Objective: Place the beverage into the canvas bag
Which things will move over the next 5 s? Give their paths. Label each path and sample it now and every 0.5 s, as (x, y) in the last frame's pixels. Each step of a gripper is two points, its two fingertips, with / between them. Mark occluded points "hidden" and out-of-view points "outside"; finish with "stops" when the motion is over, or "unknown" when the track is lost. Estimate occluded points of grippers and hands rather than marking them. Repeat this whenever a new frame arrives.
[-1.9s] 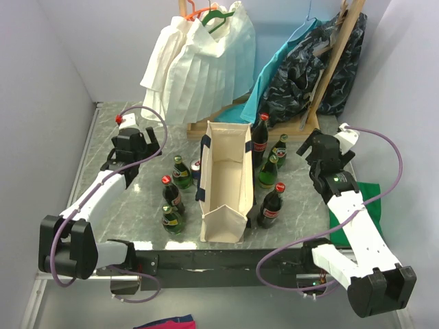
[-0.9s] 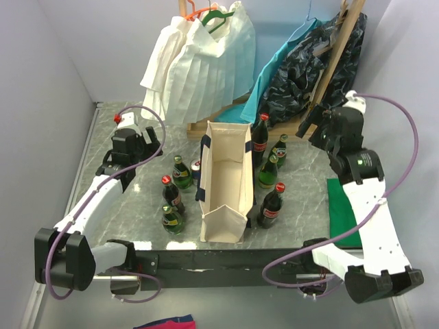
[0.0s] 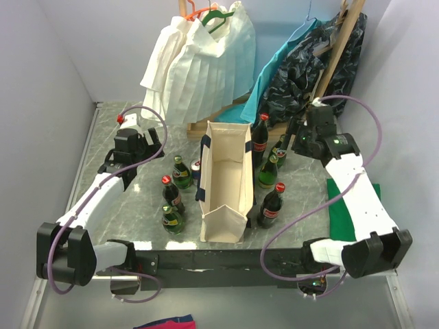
robot's right gripper: (283, 146)/(304, 152) (278, 142)/(297, 148) (279, 139)/(294, 145) (279, 139)/(293, 144) (279, 140)/(290, 143) (281, 140)/(287, 142) (280, 140)/(287, 142) (281, 141)/(288, 143) (283, 139)/(290, 142) (285, 135)/(293, 137) (287, 137)/(294, 139)

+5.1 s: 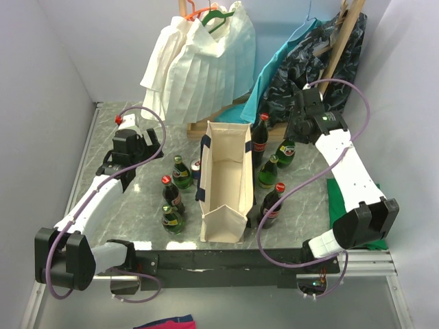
green glass bottle with red emblem: (286, 151) (287, 148) (288, 145) (292, 141) (291, 135) (290, 131) (285, 128) (273, 126) (252, 127) (238, 135) (238, 140)
robot's left gripper: (138, 152)/(160, 147) (139, 152)/(161, 147) (139, 152)/(161, 147) (142, 152)/(163, 147) (153, 144)/(173, 143) (181, 137)/(192, 141) (199, 153)/(206, 157) (206, 158)/(206, 158) stops
robot's right gripper: (288, 137)/(295, 139) (291, 130)/(299, 131) (292, 131)/(300, 132) (297, 125)/(306, 126) (297, 118)/(306, 119) (298, 112)/(306, 113) (292, 108)/(301, 108) (278, 107)/(287, 107) (255, 107)/(264, 106) (232, 118)/(241, 116) (237, 126)/(245, 124)

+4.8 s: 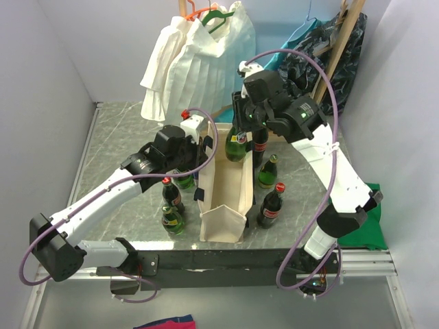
green glass bottle with red emblem: (237, 140) (239, 141) (237, 143) (226, 147) (218, 152) (218, 156) (218, 160) stops
robot's left gripper: (207, 158)/(207, 158) (202, 155)/(202, 155) (198, 156)/(198, 156) stops
robot's right gripper: (234, 122)/(243, 120) (239, 123)/(247, 121) (234, 128)/(242, 126) (219, 129)/(227, 127) (215, 140)/(223, 138) (215, 143)/(223, 142) (212, 146)/(219, 144) (211, 144)/(218, 143) (210, 145)/(219, 143) (208, 144)/(220, 142) (210, 139)/(224, 137)

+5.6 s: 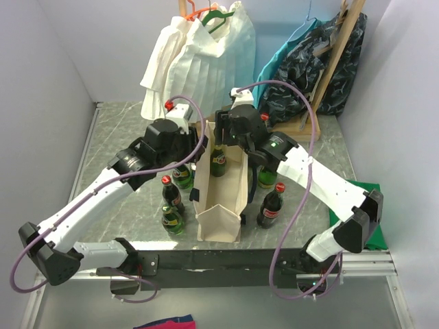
robot's left gripper: (194, 148)/(204, 149) (181, 141)/(204, 145) (168, 139)/(194, 145) (160, 139)/(187, 143) (147, 135)/(173, 134) (156, 138)/(180, 139) (172, 141)/(193, 146) (183, 144)/(205, 150) (187, 153)/(209, 159) (185, 160)/(207, 165) (187, 163)/(208, 168)
robot's right gripper: (215, 132)/(231, 130) (225, 131)/(244, 129) (237, 143)/(257, 142) (239, 149)/(260, 148) (240, 153)/(257, 153) (241, 159)/(250, 159) (245, 164)/(250, 164) (243, 165)/(250, 165) stops

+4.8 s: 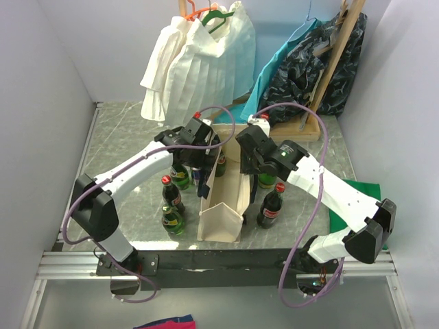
robot's left gripper: (187, 162)/(208, 168) (188, 163)/(208, 168) (190, 162)/(208, 166) (190, 163)/(208, 167) (187, 163)/(206, 168) (185, 156)/(205, 159) (178, 152)/(199, 155) (164, 158)/(184, 159) (166, 162)/(183, 164) (170, 162)/(183, 163) (173, 162)/(180, 163)

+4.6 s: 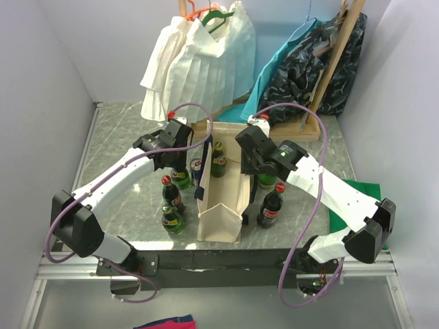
green glass bottle with yellow label: (180, 175) (180, 174) (180, 173) (176, 163) (174, 146) (174, 136) (177, 131) (189, 129) (206, 128) (224, 133) (231, 141)
robot's left gripper: (173, 162)/(181, 163) (173, 161)/(181, 162) (174, 161)/(181, 163) (170, 149)/(177, 150) (164, 132)/(173, 133) (163, 119)/(172, 120) (167, 111)/(175, 111) (174, 99)/(183, 101) (199, 100)/(207, 103) (221, 109)/(229, 112) (231, 117)/(238, 120)
robot's right gripper: (243, 167)/(249, 167) (243, 167)/(250, 167) (239, 168)/(253, 167) (237, 168)/(253, 168) (238, 166)/(254, 166) (248, 166)/(248, 166) (255, 166)/(255, 166) stops

